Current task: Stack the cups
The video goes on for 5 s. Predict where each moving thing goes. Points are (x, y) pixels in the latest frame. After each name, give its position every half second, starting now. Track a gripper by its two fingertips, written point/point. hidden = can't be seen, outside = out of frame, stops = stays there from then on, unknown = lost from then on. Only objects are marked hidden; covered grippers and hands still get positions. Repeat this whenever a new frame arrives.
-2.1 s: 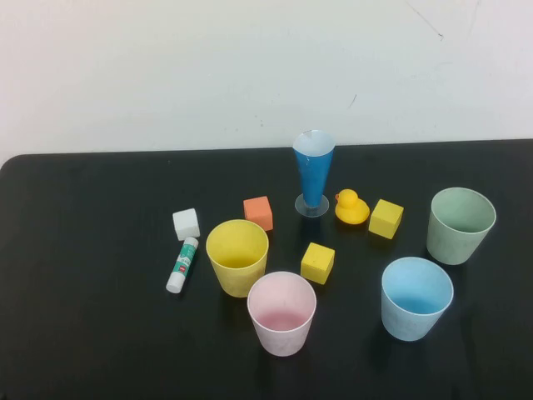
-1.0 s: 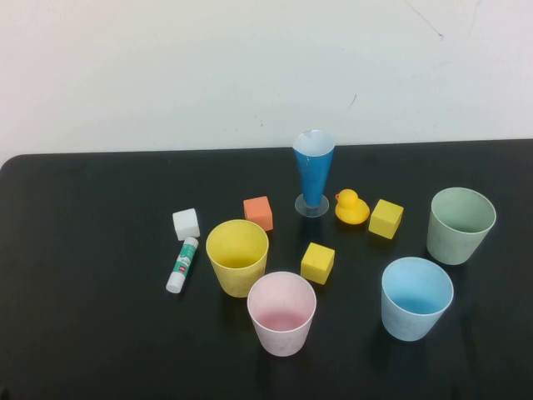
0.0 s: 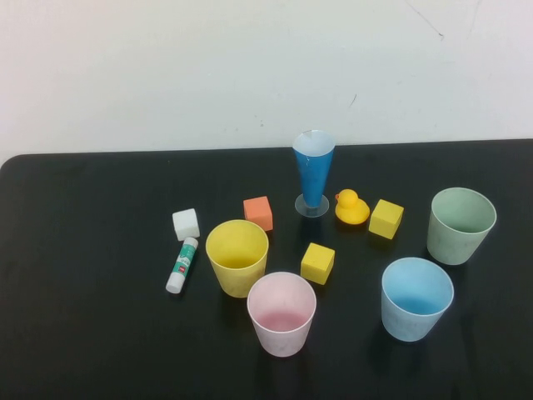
yellow cup: (237, 258) (237, 258) (237, 258) (237, 258) (237, 258) (229, 243) (233, 225) (279, 276) (281, 305) stops
robot's left gripper: outside outside (66, 238)/(66, 238) (139, 200)/(184, 204) (198, 238)/(234, 246) (220, 238)/(222, 238) (223, 211)/(224, 212) (267, 251)/(268, 252) (261, 253)/(277, 266) (231, 105)/(231, 105) (104, 256)/(104, 257)
robot's right gripper: outside outside outside outside outside outside outside outside outside outside (525, 277)/(530, 270)

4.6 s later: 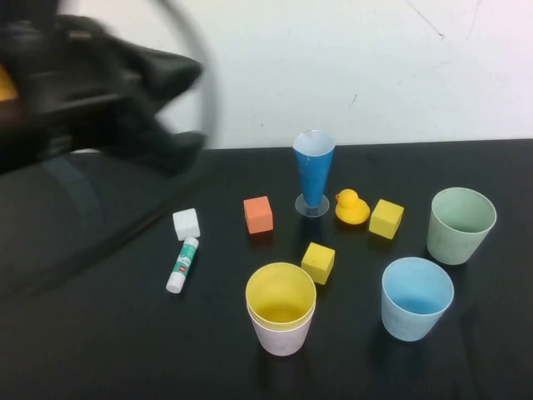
green cup: (460, 225) (458, 227) (456, 229) (454, 231) (448, 216) (435, 246) (422, 283) (395, 248) (352, 206) (294, 281) (281, 291)
light blue cup: (416, 298) (416, 298) (416, 298) (416, 298) (416, 298) (416, 298) (416, 299) (390, 257) (344, 215) (291, 291) (282, 298)
robot's left gripper: (193, 74)/(193, 74) (103, 294)/(104, 294) (78, 321)/(79, 322) (80, 310)/(81, 310) (79, 305)/(80, 305) (77, 300)/(78, 300) (80, 306)/(80, 306) (80, 309)/(80, 309) (81, 309)/(81, 309) (81, 310)/(82, 310) (82, 313)/(83, 313)
robot's right gripper: outside (511, 263)/(520, 248) (459, 208)/(482, 184) (452, 232)/(465, 217) (464, 182)/(465, 181) (435, 245)/(436, 243) (417, 260)/(421, 254) (407, 284)/(410, 280) (326, 188)/(328, 184) (292, 252)/(294, 243) (290, 174)/(292, 161)

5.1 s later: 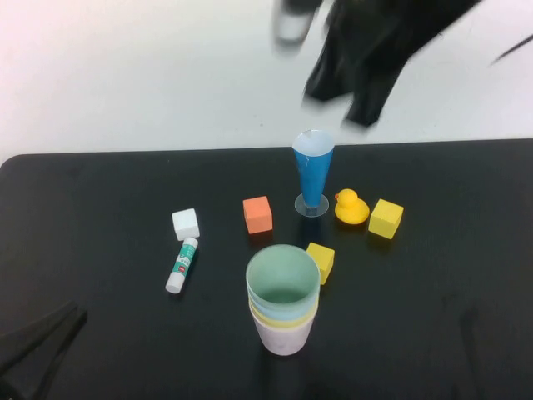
robot's left gripper: (82, 312)/(82, 312) (82, 312)/(82, 312) (78, 303)/(78, 303) (82, 312)/(82, 312) (91, 345)/(91, 345) (56, 312)/(56, 312) outside outside stops
robot's right gripper: (307, 104)/(308, 98) outside outside outside outside outside outside outside outside outside outside

